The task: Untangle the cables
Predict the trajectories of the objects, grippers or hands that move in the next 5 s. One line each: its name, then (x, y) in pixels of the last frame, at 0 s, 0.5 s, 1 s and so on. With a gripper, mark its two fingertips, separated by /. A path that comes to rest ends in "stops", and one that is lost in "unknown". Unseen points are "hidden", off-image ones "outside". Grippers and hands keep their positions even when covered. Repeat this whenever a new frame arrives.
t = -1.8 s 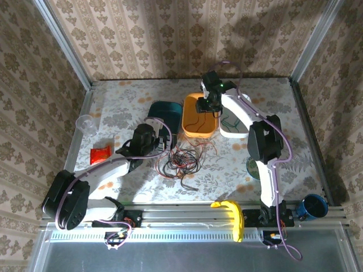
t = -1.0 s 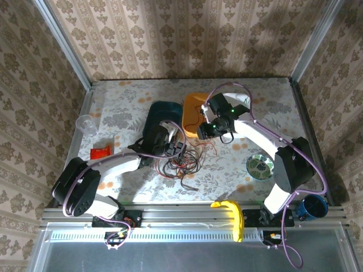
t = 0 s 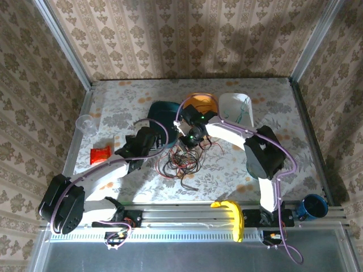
red cable: (200, 146) (195, 103) (197, 93) (197, 111) (197, 118) stops
red cable: (176, 162) (176, 162) (176, 162) (176, 162) (176, 161) (176, 161) (177, 161) (179, 150) (182, 133) (187, 122) (194, 116)
black cable: (187, 160) (188, 158) (188, 158) (188, 158) (188, 158) (188, 158) (188, 158) (189, 155) (191, 150) (193, 149) (194, 149)
black cable: (185, 168) (185, 168) (185, 168) (185, 168) (185, 168) (185, 168) (185, 168) (186, 166) (188, 163) (190, 162) (191, 162)
black cable: (179, 164) (179, 164) (179, 164) (179, 164) (179, 164) (179, 164) (179, 164) (181, 162) (183, 158) stops
robot's left gripper: (135, 136)/(156, 135) (147, 136)/(167, 139) (147, 136)/(167, 139) (147, 136)/(167, 139) (149, 136)/(169, 141) (150, 146)/(169, 151) (157, 155)/(165, 158) (168, 130)/(168, 131) (173, 113)/(174, 113) (177, 98)/(177, 99) (174, 86)/(174, 86)
robot's right gripper: (183, 149)/(183, 148) (195, 98)/(196, 97) (201, 70)/(201, 70) (197, 95)/(197, 95) (203, 110)/(205, 110) (205, 109)/(213, 108) (215, 112)/(224, 112) (221, 115)/(230, 115) (224, 112)/(233, 113) (228, 110)/(237, 112) (229, 110)/(238, 111)

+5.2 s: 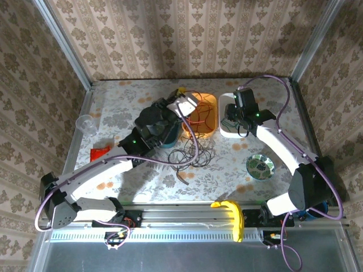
red cable: (196, 113) (207, 123) (210, 141) (214, 128) (208, 121) (209, 118) (210, 114) (214, 106) (211, 101) (204, 107) (204, 112)
black cable: (195, 150) (206, 152) (212, 154) (213, 154) (207, 152) stops
black cable: (192, 162) (198, 162) (202, 163) stops
robot's left gripper: (183, 89)/(184, 90) (205, 102)/(205, 102) (201, 126)/(201, 126) (204, 107)/(205, 107) (205, 97)/(206, 97) (202, 94)/(202, 94) (203, 99)/(203, 99) (197, 120)/(205, 128) (178, 111)/(191, 118) (160, 112)/(174, 116) (162, 113)/(176, 117)
robot's right gripper: (230, 110)/(238, 111) (231, 112)/(239, 113) (232, 111)/(241, 112) (235, 110)/(244, 111) (229, 113)/(237, 114) (211, 140)/(219, 137) (205, 126)/(205, 126) (213, 107)/(213, 107) (208, 99)/(209, 99) (203, 109)/(204, 109) (202, 117)/(210, 118)

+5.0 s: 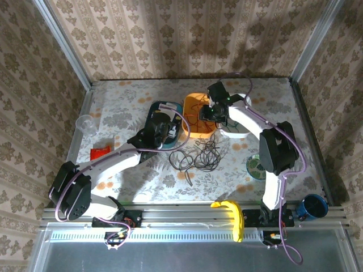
black cable: (208, 152) (208, 152) (208, 152) (209, 148) (211, 139) (207, 140) (208, 141) (206, 142) (204, 135) (200, 124) (198, 117)
black cable: (202, 163) (202, 163) (202, 163) (204, 159) (205, 152) (203, 155) (204, 155) (206, 156) (214, 156) (220, 157) (220, 159)
black cable: (189, 159) (189, 159) (189, 159) (190, 157) (191, 154) (189, 157) (189, 157) (189, 157) (194, 156) (197, 155) (197, 155)
robot's left gripper: (162, 113)/(176, 117) (193, 130)/(203, 140) (202, 133)/(208, 144) (206, 140)/(206, 141) (208, 125)/(208, 126) (207, 128)/(207, 129) (206, 129)/(206, 129) (203, 130)/(203, 130) (183, 122)/(183, 122) (173, 112)/(174, 112) (167, 85)/(167, 85)
robot's right gripper: (202, 117)/(210, 118) (223, 112)/(232, 113) (228, 125)/(237, 126) (231, 127)/(240, 128) (216, 131)/(224, 132) (209, 134)/(216, 134) (211, 133)/(217, 133) (218, 134)/(219, 134) (234, 136)/(235, 137) (239, 143)/(239, 144) (239, 150)/(240, 150)

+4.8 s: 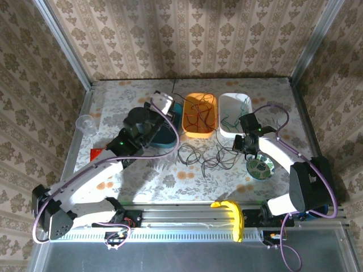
black cable: (198, 116) (199, 118) (201, 120) (202, 122) (203, 140) (201, 145) (194, 120) (184, 100) (178, 104) (172, 109) (167, 113)
robot's left gripper: (171, 96)/(171, 96) (174, 88)/(175, 88) (187, 104)/(188, 105) (192, 110)/(192, 110) (193, 122)/(197, 127) (194, 133)/(200, 139) (172, 123)/(186, 131) (128, 128)/(145, 125) (124, 129)/(141, 125) stops
robot's right gripper: (239, 149)/(240, 149) (240, 150)/(240, 151) (229, 131)/(238, 133) (206, 126)/(213, 123) (207, 129)/(207, 129) (211, 137)/(212, 137) (208, 101)/(209, 100) (180, 88)/(181, 88) (174, 88)/(174, 88) (170, 86)/(170, 86) (170, 113)/(174, 114)

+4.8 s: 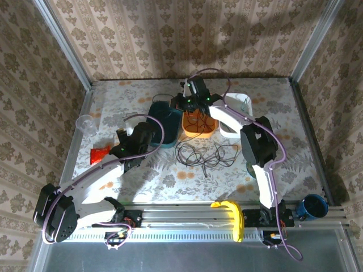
black cable: (168, 111) (166, 115) (164, 118) stops
robot's left gripper: (124, 129)/(141, 125) (134, 124)/(151, 123) (186, 133)/(197, 142) (194, 148)/(201, 160) (198, 151)/(202, 159) (202, 153)/(202, 154) (203, 143)/(206, 148) (198, 151)/(202, 158) (199, 150)/(205, 157) (198, 152)/(204, 157) (196, 154)/(202, 161)
robot's right gripper: (170, 105)/(170, 105) (174, 111)/(184, 113) (212, 106)/(223, 109) (221, 115)/(232, 118) (224, 115)/(234, 119) (226, 116)/(236, 120) (228, 115)/(238, 119) (230, 115)/(240, 120) (233, 115)/(243, 120) (235, 116)/(244, 121) (229, 124)/(238, 129)

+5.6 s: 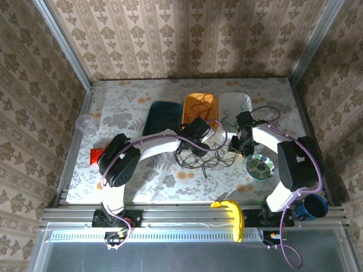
black cable: (220, 159) (226, 128) (212, 112) (183, 110) (169, 117) (164, 122) stops
black cable: (196, 156) (199, 153) (200, 152) (200, 152) (200, 152) (200, 152) (200, 152) (201, 152) (199, 150) (198, 148) (196, 146)
robot's left gripper: (197, 141)/(204, 149) (191, 140)/(200, 147) (184, 140)/(194, 147) (139, 123)/(157, 123) (130, 127)/(148, 125) (188, 136)/(200, 148) (198, 145)/(205, 157) (202, 145)/(208, 158) (208, 154)/(209, 159) (210, 155)/(210, 155) (208, 138)/(208, 138)
robot's right gripper: (231, 152)/(239, 154) (241, 123)/(241, 123) (237, 93)/(238, 94) (187, 96)/(187, 96) (169, 106)/(178, 107) (213, 104)/(224, 105) (222, 117)/(233, 119) (223, 116)/(234, 119) (228, 115)/(239, 119) (228, 116)/(238, 119) (221, 121)/(230, 123)

